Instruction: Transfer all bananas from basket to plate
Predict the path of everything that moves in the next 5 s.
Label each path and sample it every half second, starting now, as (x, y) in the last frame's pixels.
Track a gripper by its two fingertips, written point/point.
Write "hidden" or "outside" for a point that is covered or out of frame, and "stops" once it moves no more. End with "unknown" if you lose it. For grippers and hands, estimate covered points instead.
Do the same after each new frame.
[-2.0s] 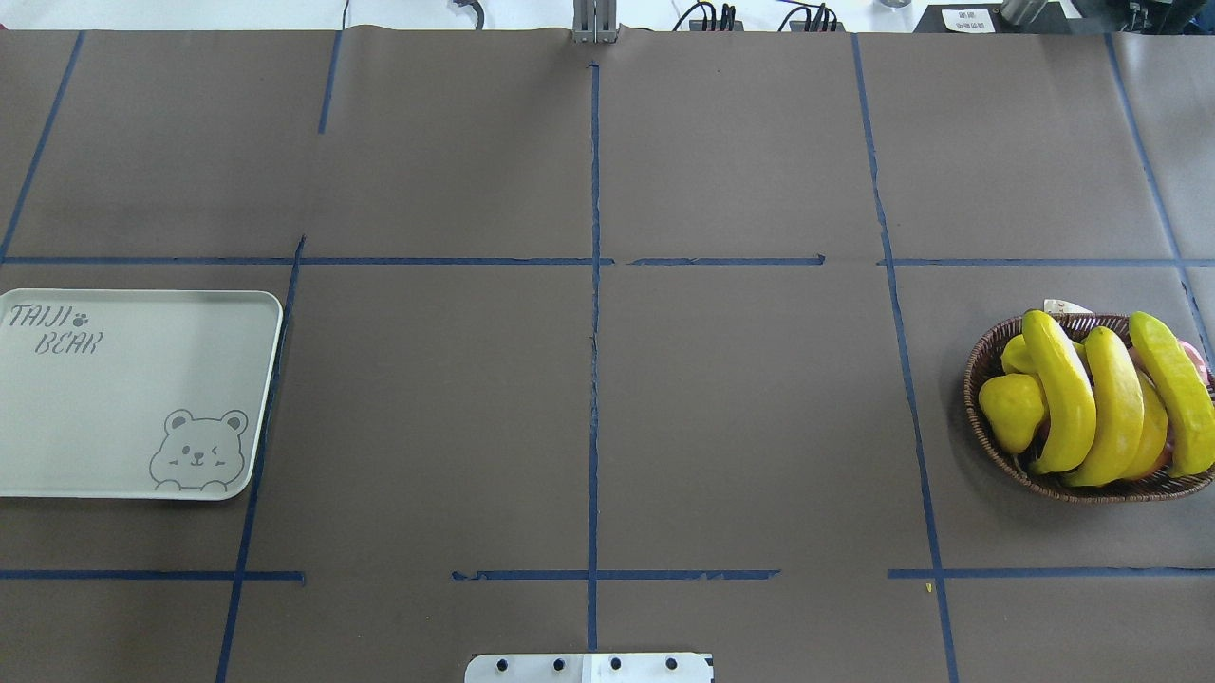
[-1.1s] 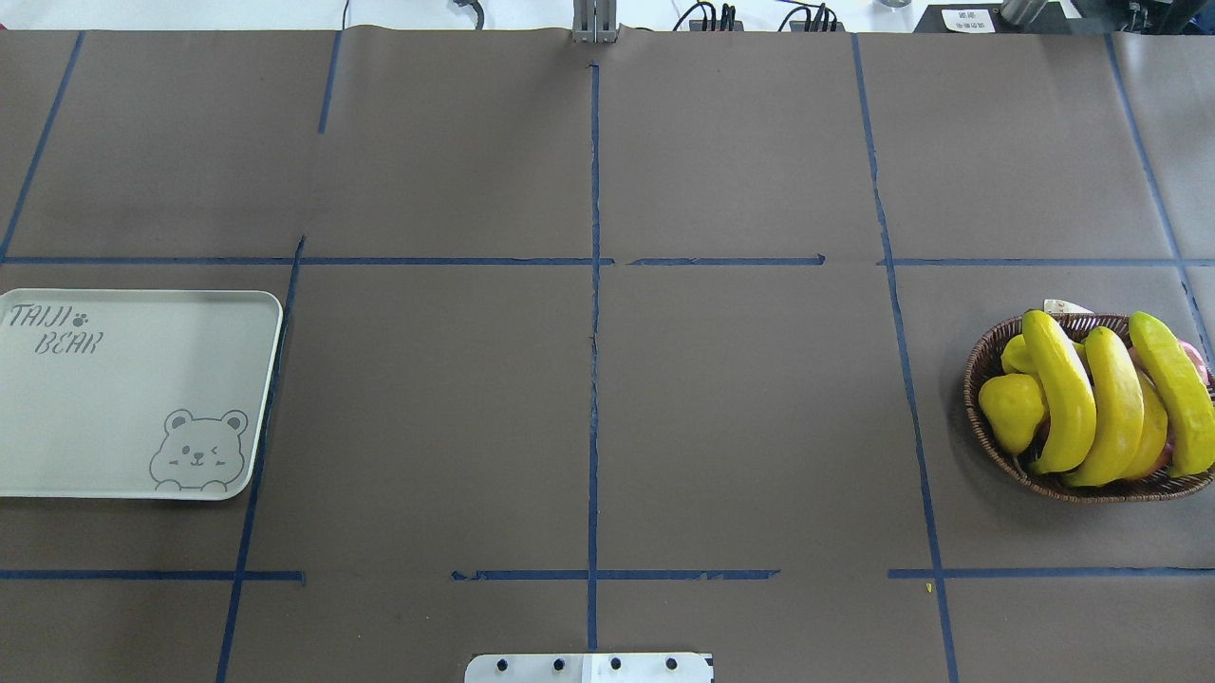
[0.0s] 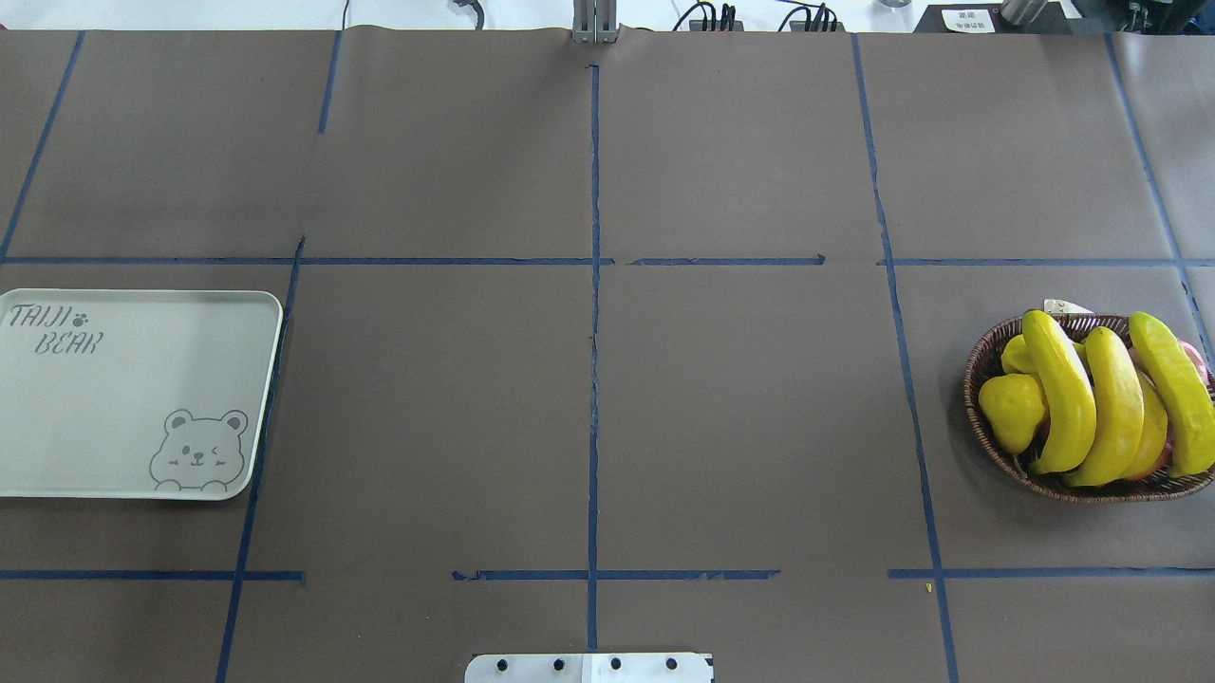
robot's right gripper: outside outside outside outside outside outside outside outside (1179, 374)/outside (1159, 398)/outside (1172, 418)/outside

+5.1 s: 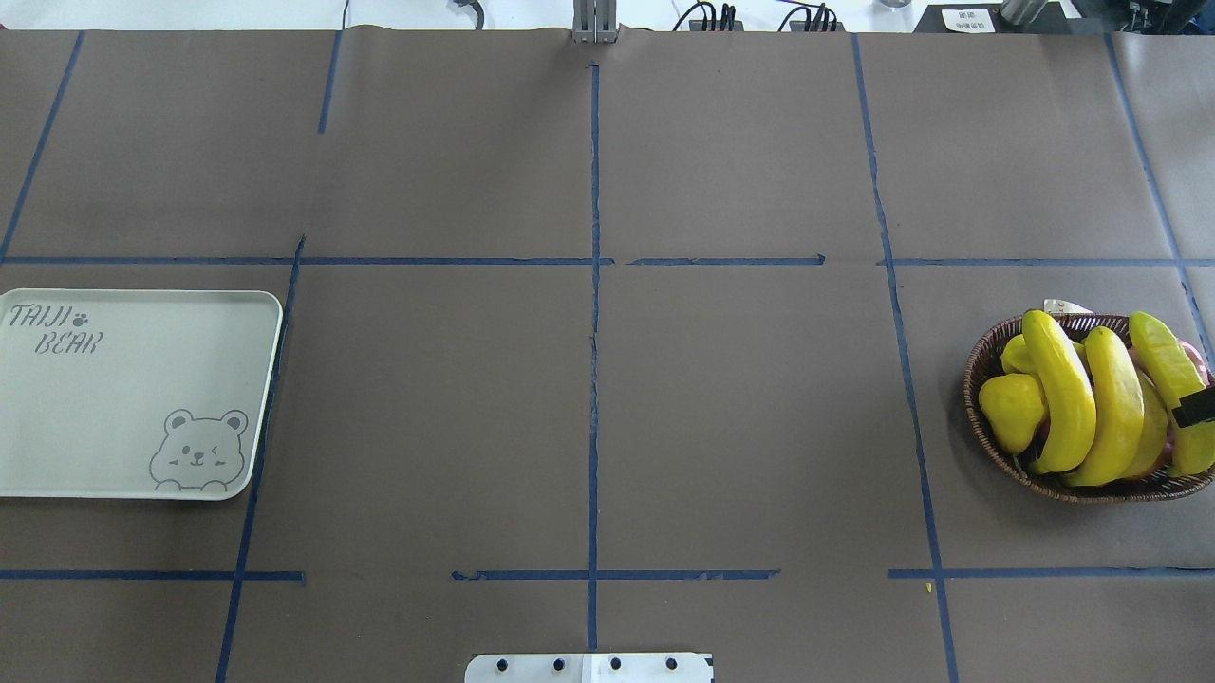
yellow banana: (1179, 391) (1177, 387) (1174, 383) (1185, 344) (1184, 272) (1130, 219) (935, 230) (801, 266) (687, 308) (573, 350) (542, 348)
robot's left gripper: outside outside outside outside outside outside outside outside (56, 183)/(112, 158) (261, 214)/(307, 170) (436, 255)/(483, 195)
robot's right gripper: (1173, 420)/outside (1167, 432)/outside (1166, 435)/(1210, 427) (1183, 421)/(1212, 416) outside (1133, 277)/(1160, 275) (929, 271)/(957, 272) (750, 324)/(778, 328) (607, 381)/(636, 386) (544, 410)/(574, 415) (514, 408)/(544, 413)

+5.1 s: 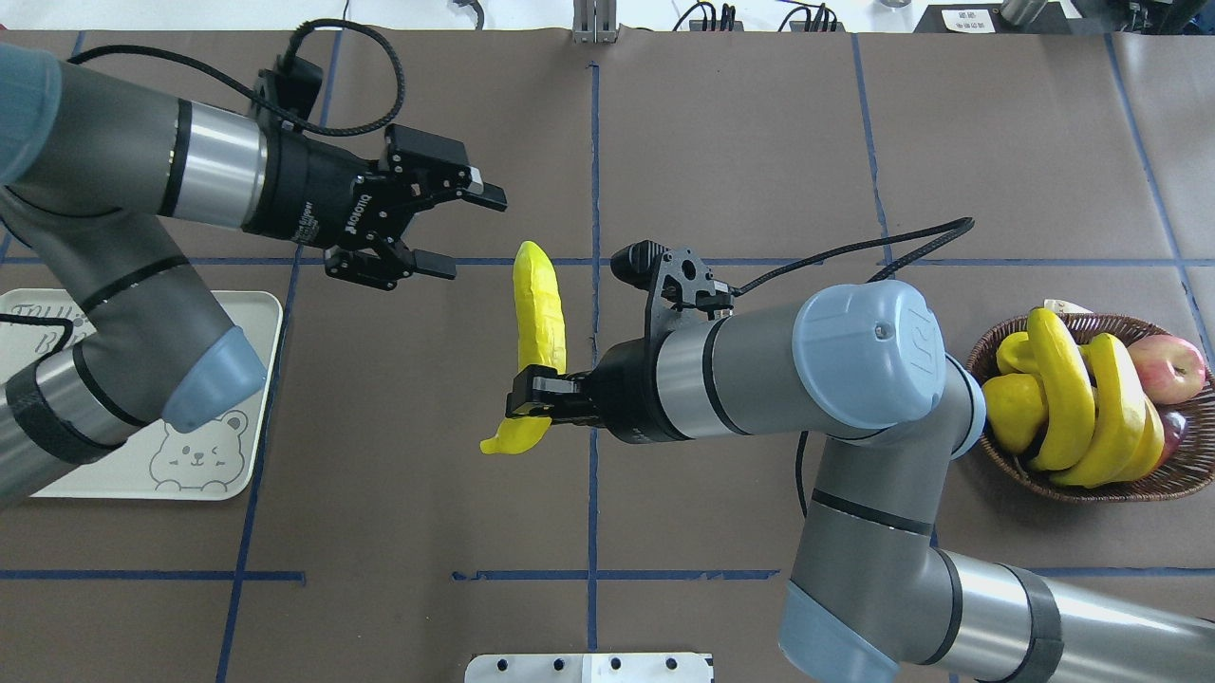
yellow banana: (537, 347) (530, 353) (530, 353) (531, 358) (528, 360) (415, 324) (188, 341) (35, 381) (6, 384) (13, 375) (27, 375)
robot's left gripper: (458, 267)/(505, 206) (528, 326)/(577, 269) (537, 328)/(576, 284) (549, 319)/(568, 297) (537, 312)/(556, 291) (434, 267)/(454, 250) (195, 309)/(219, 299) (40, 352)/(67, 344) outside/(25, 361) (11, 354)/(39, 350) (27, 345)/(57, 339)
robot's right gripper: (510, 407)/(541, 412) (499, 405)/(530, 411) (499, 405)/(530, 411) (493, 404)/(536, 412) (478, 396)/(559, 414) (516, 351)/(596, 375) (601, 279)/(679, 312) (645, 261)/(723, 298) (667, 262)/(744, 299) stops

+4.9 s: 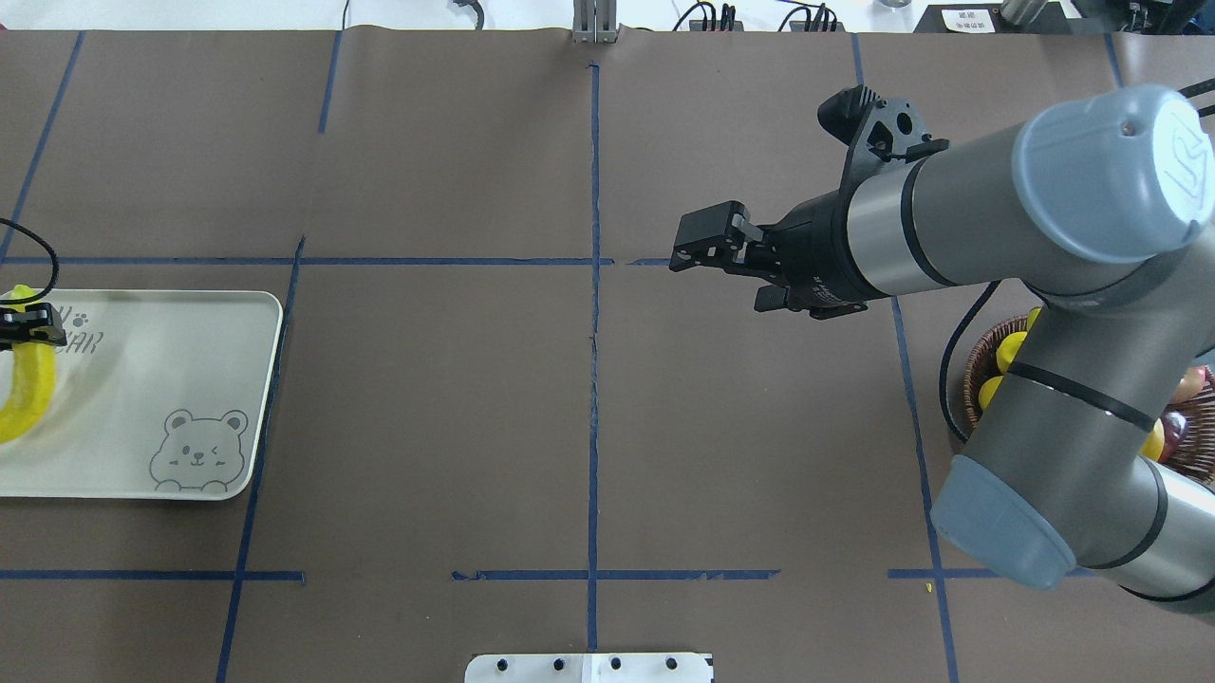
yellow banana: (1063, 391) (1063, 391) (1063, 391) (1063, 391) (1063, 391) (1063, 391) (1062, 391) (1060, 391) (1058, 391) (1023, 368) (981, 340)
robot's left gripper: (28, 345)/(56, 339) (2, 344)/(77, 330) outside/(71, 287) (8, 294)/(83, 274) (15, 291)/(88, 271) (19, 288)/(92, 269) (19, 288)/(93, 269) (18, 290)/(91, 270) (17, 290)/(91, 271) (17, 290)/(91, 271) (28, 290)/(101, 270)
robot's right gripper: (675, 262)/(752, 299) (698, 260)/(773, 298) (841, 312)/(917, 332) (974, 371)/(1055, 376) (1024, 399)/(1104, 396) (1033, 410)/(1097, 404) (1034, 413)/(1097, 407) (1031, 412)/(1090, 407) (1039, 413)/(1076, 409) (1049, 402)/(1080, 401) (997, 359)/(1026, 361)

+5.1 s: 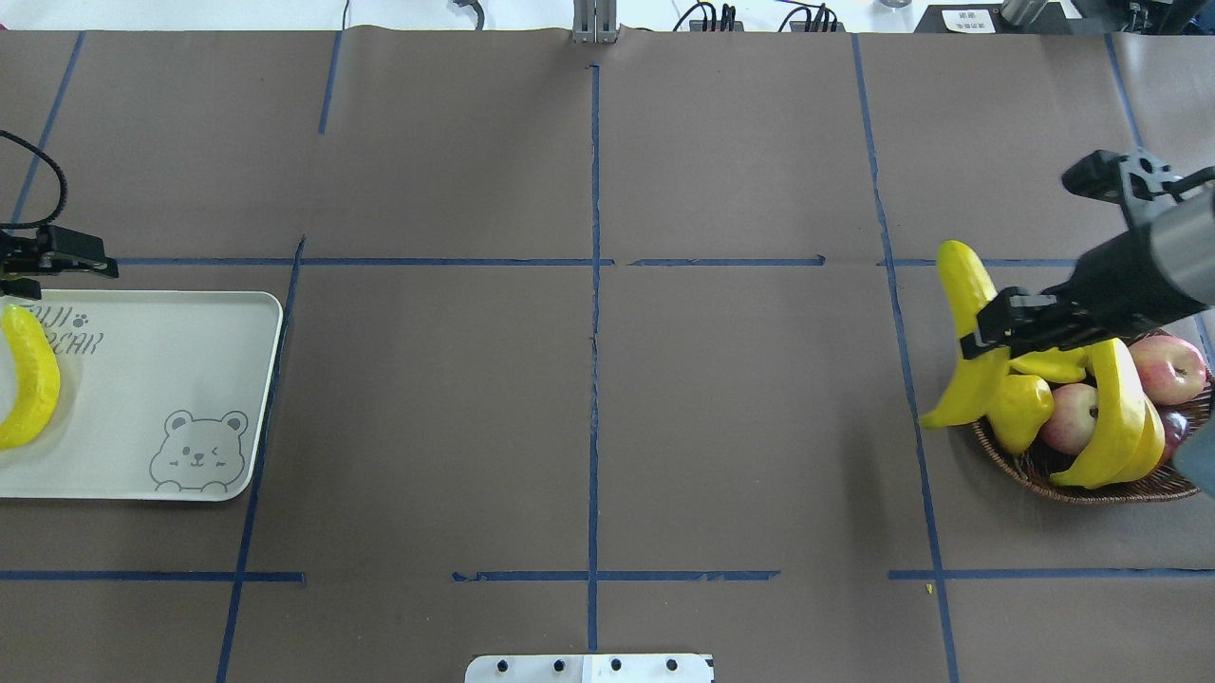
yellow banana: (974, 336) (815, 352) (656, 368) (587, 380) (575, 387) (573, 395) (573, 402) (554, 393) (466, 356) (245, 373) (126, 391)
robot's left gripper: (41, 289)/(113, 270) (203, 273)/(262, 244) (390, 280)/(442, 233) (510, 319)/(562, 265) (546, 348)/(599, 296) (557, 357)/(605, 311) (577, 346)/(598, 327) (571, 344)/(592, 325) (464, 303)/(486, 286) (252, 326)/(278, 314) (123, 352)/(152, 343)
robot's right gripper: (962, 352)/(991, 355) (738, 354)/(769, 359) (619, 387)/(652, 391) (568, 405)/(603, 408) (557, 408)/(592, 410) (555, 408)/(591, 410) (555, 406)/(593, 409) (534, 401)/(622, 410) (544, 380)/(633, 392) (583, 335)/(669, 351) (601, 323)/(685, 341)

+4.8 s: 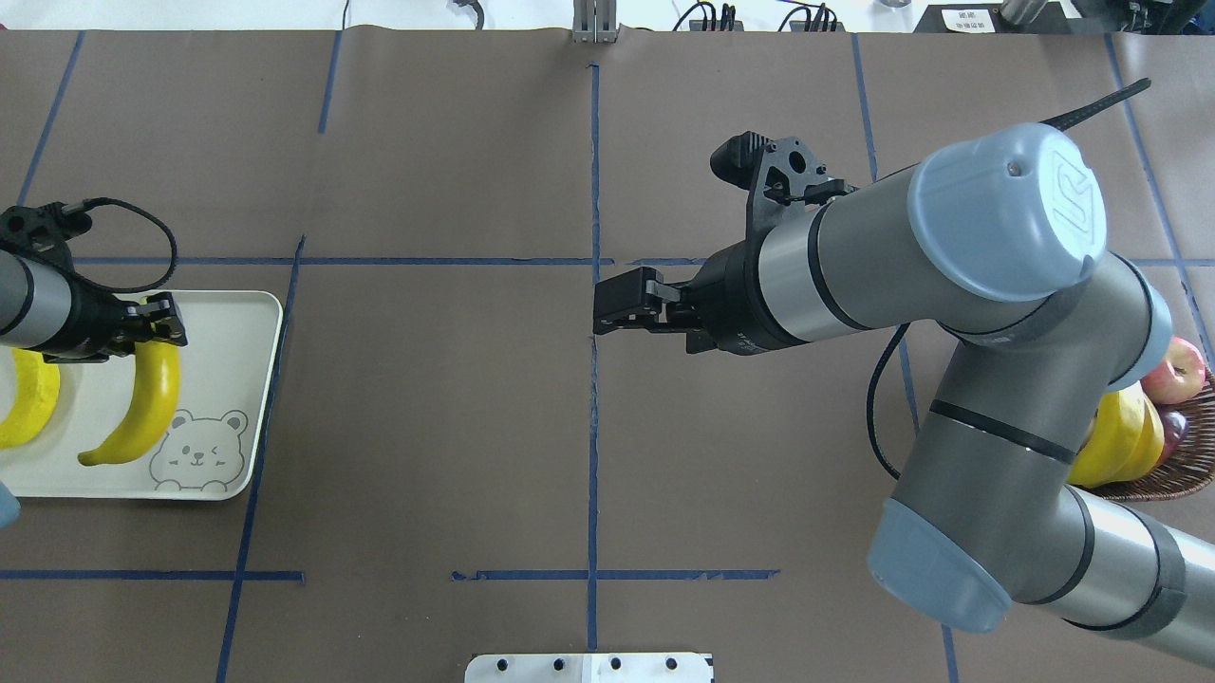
yellow banana: (148, 389) (102, 392) stops
robot's left gripper: (159, 347)/(187, 337) (101, 354)/(130, 346) (75, 357)/(121, 347) (72, 345)/(150, 330) (101, 327)/(177, 308) (150, 305)/(223, 279) (242, 312)/(311, 280) (300, 320)/(367, 285) stops
robot's right gripper: (598, 324)/(682, 342) (603, 322)/(686, 341) (604, 320)/(688, 339) (629, 305)/(711, 325) (787, 303)/(865, 323) (980, 382)/(1058, 385) (1056, 421)/(1134, 423) (1083, 429)/(1162, 436) (1087, 434)/(1167, 442) (1083, 436)/(1159, 444) (1090, 437)/(1121, 441)

